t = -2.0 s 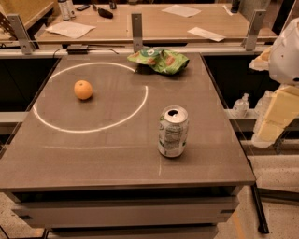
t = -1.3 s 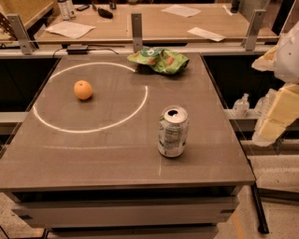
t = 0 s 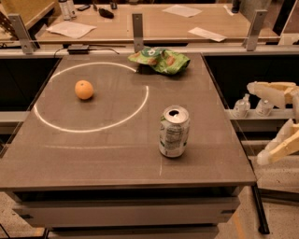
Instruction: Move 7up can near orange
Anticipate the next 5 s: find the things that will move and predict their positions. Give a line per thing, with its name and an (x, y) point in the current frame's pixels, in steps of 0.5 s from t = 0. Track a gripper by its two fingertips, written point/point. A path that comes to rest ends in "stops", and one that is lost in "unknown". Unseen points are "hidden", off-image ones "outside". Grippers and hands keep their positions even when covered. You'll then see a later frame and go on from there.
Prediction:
robot gripper: (260, 160)/(249, 87) (240, 166)/(230, 93) (219, 175)/(213, 103) (211, 178)/(211, 107) (192, 184)/(204, 114) (184, 187)/(198, 118) (182, 186)/(197, 121) (183, 179)/(201, 119) (179, 172)/(198, 115) (171, 164)/(190, 111) (163, 153)/(181, 112)

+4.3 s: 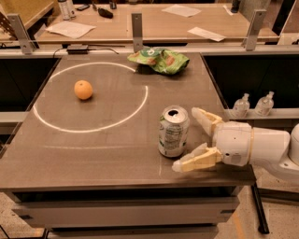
silver-green 7up can: (173, 132) (172, 128) (171, 125) (168, 119) (159, 109) (146, 99) (141, 98) (134, 92) (127, 89) (120, 86) (114, 83)
robot gripper: (174, 167)/(193, 111) (166, 156)/(184, 112) (157, 146)/(174, 112) (150, 134)/(166, 110) (143, 123)/(157, 100) (132, 114)/(144, 91) (126, 112)/(139, 89) (118, 106)/(133, 85) (111, 101)/(126, 82) (105, 97)/(119, 79) (99, 93)/(113, 76)

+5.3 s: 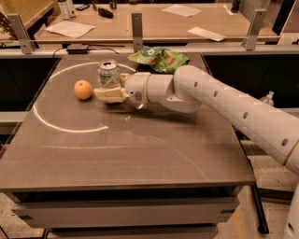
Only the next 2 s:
silver-green 7up can: (110, 81) (105, 81) (102, 81) (100, 81) (99, 82)
robot gripper: (95, 92)/(109, 75) (91, 92)/(104, 74) (89, 92)/(101, 74) (87, 94)/(99, 74) (85, 95)/(97, 75)

